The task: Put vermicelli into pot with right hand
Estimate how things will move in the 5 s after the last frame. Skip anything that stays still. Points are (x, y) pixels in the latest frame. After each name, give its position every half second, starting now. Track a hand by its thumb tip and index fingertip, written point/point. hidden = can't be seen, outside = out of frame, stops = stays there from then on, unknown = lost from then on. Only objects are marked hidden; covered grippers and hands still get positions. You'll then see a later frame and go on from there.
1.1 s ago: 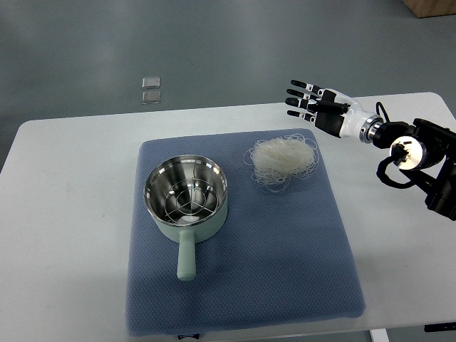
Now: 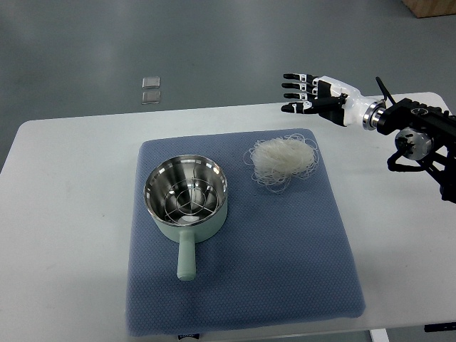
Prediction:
white vermicelli bundle: (282, 160) (282, 160) (282, 160) (282, 160) (282, 161) (278, 158) (264, 139) (234, 132) (199, 164) (184, 186) (183, 193)
right robot hand: (281, 109)/(284, 95) (287, 140)/(276, 109) (289, 158)/(272, 119) (290, 167)/(269, 127) (289, 172)/(268, 136) (282, 165)/(267, 136) (266, 141)/(255, 110) (240, 132)/(222, 100) (206, 159)/(181, 134) (197, 169)/(160, 132) (234, 125)/(223, 96)

